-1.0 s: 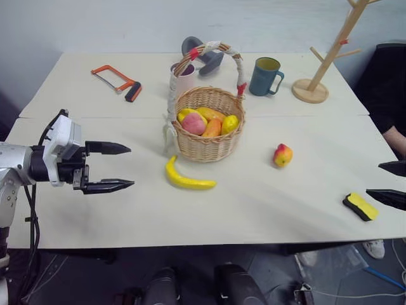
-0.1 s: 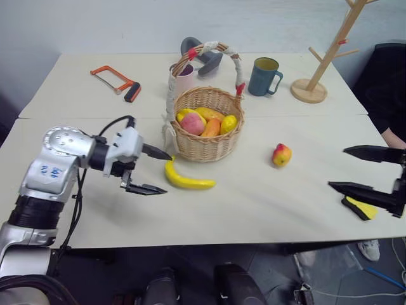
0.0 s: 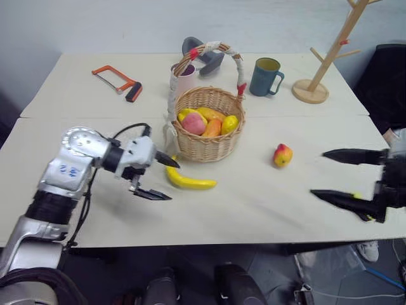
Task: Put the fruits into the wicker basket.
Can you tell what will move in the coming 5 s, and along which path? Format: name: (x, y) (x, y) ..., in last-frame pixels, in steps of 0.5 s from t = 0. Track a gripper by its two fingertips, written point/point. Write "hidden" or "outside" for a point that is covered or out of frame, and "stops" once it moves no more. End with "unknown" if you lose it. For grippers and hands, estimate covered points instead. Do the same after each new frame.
yellow banana: (187, 179) (184, 182) (197, 168) (212, 112) (208, 117) (206, 121) (206, 121) (205, 121) (202, 120) (200, 120) (198, 119)
red and yellow mango: (283, 156) (283, 156) (289, 158) (289, 158) (286, 157) (285, 156) (283, 155) (269, 149) (244, 139) (219, 128) (213, 126)
wicker basket: (207, 116) (207, 116) (215, 116) (215, 116) (212, 116) (211, 116) (208, 116) (206, 116) (203, 115) (200, 115) (199, 114)
left gripper: (180, 167)/(173, 198) (187, 179)/(180, 197) (196, 167)/(197, 180) (213, 113)/(220, 121) (216, 99)/(226, 114) (168, 122)/(166, 149) (184, 137)/(179, 170) (185, 131)/(183, 165) (183, 120)/(185, 154) (181, 109)/(186, 143) (182, 101)/(188, 135)
right gripper: (322, 154)/(309, 191) (285, 166)/(276, 206) (275, 166)/(265, 206) (273, 158)/(259, 196) (295, 163)/(275, 195) (334, 167)/(307, 183) (296, 149)/(276, 158) (274, 133)/(255, 140) (259, 112)/(237, 122) (243, 91)/(219, 103) (243, 91)/(223, 100)

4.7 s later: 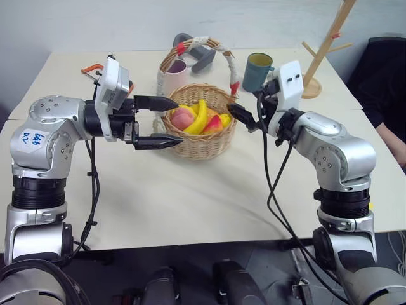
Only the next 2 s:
yellow banana: (199, 119) (198, 119) (198, 113) (262, 122) (310, 137)
red and yellow mango: (214, 126) (212, 126) (212, 121) (277, 132) (324, 152)
wicker basket: (200, 114) (198, 114) (200, 106) (268, 116) (318, 132)
left gripper: (180, 105)/(184, 140) (184, 97)/(190, 132) (187, 95)/(194, 129) (199, 99)/(204, 132) (210, 104)/(212, 138)
right gripper: (251, 92)/(226, 105) (238, 89)/(221, 97) (234, 85)/(226, 89) (308, 102)/(305, 106) (369, 128)/(361, 135)

